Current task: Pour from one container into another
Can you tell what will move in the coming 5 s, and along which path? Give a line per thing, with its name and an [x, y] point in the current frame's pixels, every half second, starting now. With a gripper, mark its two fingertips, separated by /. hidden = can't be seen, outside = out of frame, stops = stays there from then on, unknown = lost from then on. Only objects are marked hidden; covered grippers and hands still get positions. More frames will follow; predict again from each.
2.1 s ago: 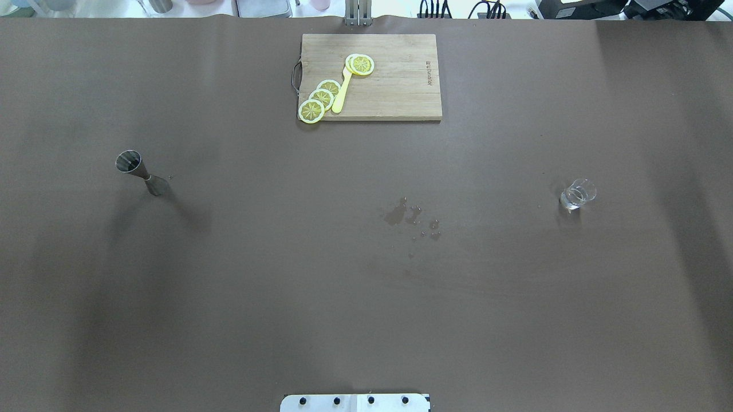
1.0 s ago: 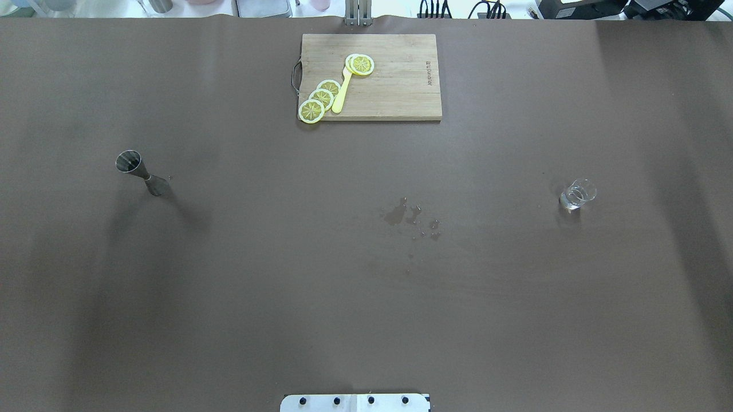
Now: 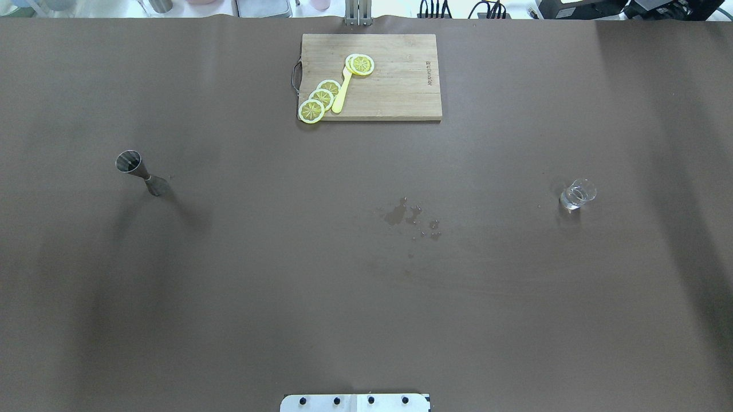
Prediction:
robot's left gripper: outside outside outside outside outside outside outside/[5, 153] [13, 190]/[63, 161] [73, 210]/[119, 182] [107, 224]/[153, 203] [105, 223]/[152, 208]
robot's right gripper: outside outside outside outside outside outside [721, 214]/[725, 178] [672, 210]/[676, 171] [631, 207]/[634, 169] [622, 208]/[625, 171] [622, 218]/[622, 181]

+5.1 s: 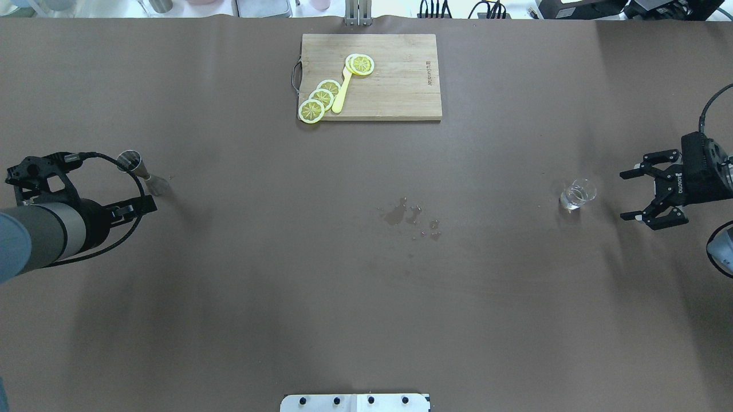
robot's left gripper: [102, 221]/[150, 206] [90, 208]/[139, 192] [96, 204]/[144, 189] [102, 203]/[148, 187] [106, 202]/[152, 188] [120, 221]/[164, 208] [118, 220]/[163, 210] [121, 220]/[165, 209] [124, 219]/[167, 207] [119, 215]/[162, 203] [115, 201]/[159, 188]
robot's right gripper: [621, 218]/[620, 180] [617, 215]/[616, 176] [610, 212]/[609, 173] [597, 210]/[596, 173] [590, 213]/[589, 177] [587, 212]/[586, 176] [585, 211]/[584, 174] [586, 213]/[584, 175] [583, 216]/[581, 178] [579, 216]/[577, 179] [578, 217]/[576, 180]

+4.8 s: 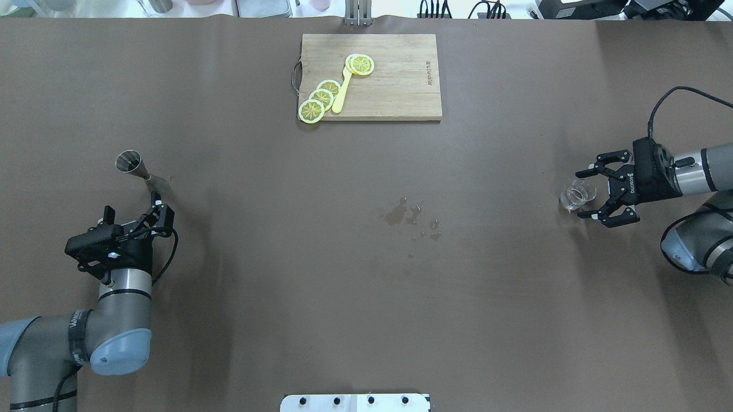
steel jigger: [143, 173] [143, 173] [143, 173] [143, 173] [143, 173] [143, 173] [143, 173] [140, 166] [140, 146] [182, 129] [236, 130]
small clear glass measuring cup: [577, 195] [577, 195] [577, 195] [577, 196] [577, 198] [577, 201] [577, 201] [575, 201] [573, 195] [569, 174] [557, 156]
robot's left gripper: [114, 207]/[156, 194] [129, 189]/[172, 176] [123, 180]/[165, 168] [115, 174]/[158, 161] [114, 171]/[156, 158] [128, 168]/[166, 156] [135, 163]/[158, 156] [141, 160]/[150, 156] [140, 143]/[149, 140] [183, 125]/[193, 125] [240, 128]/[250, 131]
robot's right gripper: [578, 216]/[576, 179] [577, 219]/[574, 182] [575, 221]/[572, 185] [573, 224]/[570, 188] [571, 224]/[569, 190] [569, 221]/[567, 192] [568, 219]/[566, 194] [566, 216]/[565, 196] [564, 210]/[563, 189] [558, 189]/[556, 169] [545, 170]/[543, 150]

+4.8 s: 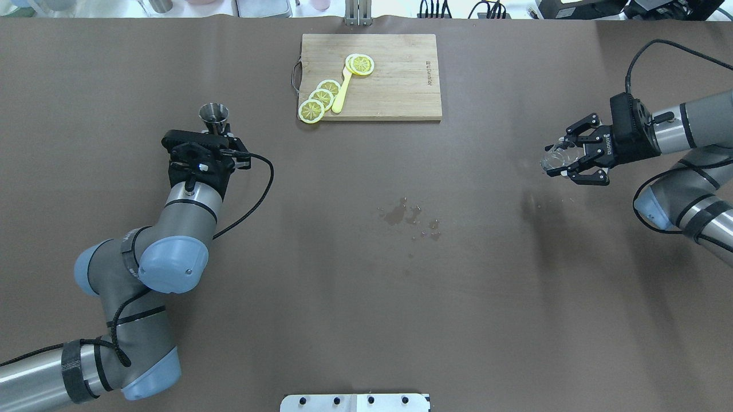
steel jigger: [218, 125] [279, 143] [326, 162] [342, 180] [347, 189] [350, 211] stops
small clear glass measuring cup: [560, 160] [550, 146] [530, 128] [512, 103] [497, 91] [483, 97] [474, 96] [471, 104] [468, 115] [461, 126] [455, 134]
robot's left gripper: [219, 126]/[229, 127] [281, 146]/[290, 150] [328, 167]/[336, 173] [348, 185]/[355, 192] [356, 191]/[362, 199] [361, 216]/[366, 224] stops
robot's right gripper: [548, 175]/[546, 154] [539, 162]/[537, 141] [520, 145]/[518, 124] [500, 123]/[500, 102] [481, 112]/[486, 89] [469, 118]/[475, 95] [461, 119]/[467, 96] [459, 123]/[465, 99] [457, 140]/[462, 114] [452, 154]/[455, 127] [445, 161]/[448, 134]

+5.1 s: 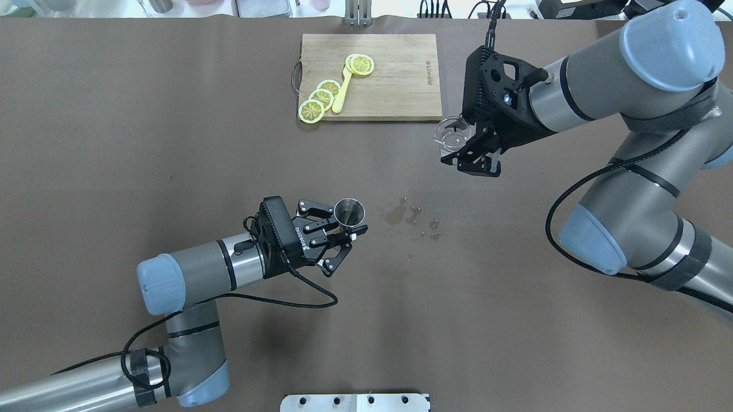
small clear glass measuring cup: [454, 136] [432, 135] [427, 137] [424, 143] [410, 153] [399, 164] [391, 180] [388, 188] [389, 188] [387, 190] [386, 201]
robot's right gripper: [444, 161]/[446, 135] [428, 159]/[429, 131] [426, 160]/[426, 133] [424, 168]/[423, 140] [411, 177]/[409, 150] [403, 186]/[401, 159] [396, 203]/[394, 176] [393, 214]/[391, 187] [397, 213]/[395, 185] [396, 213]/[395, 185] [398, 225]/[396, 197]

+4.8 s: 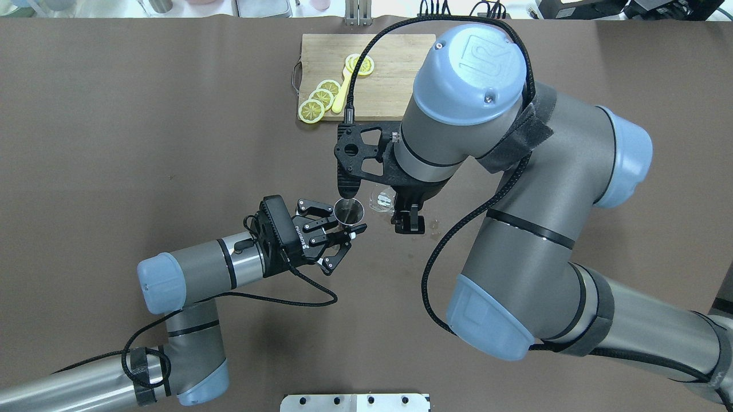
small clear glass measuring cup: [386, 199] [387, 205] [387, 210] [387, 215] [384, 214] [382, 216] [381, 216] hidden hidden hidden hidden
robot's right gripper: [397, 222]/[395, 193] [399, 228]/[397, 200] [398, 234]/[397, 205] [402, 239]/[400, 210] [400, 238]/[399, 209] [392, 239]/[392, 211] [400, 241]/[400, 213] [395, 237]/[395, 210] [391, 235]/[392, 208] [394, 235]/[395, 208] [385, 234]/[386, 207]

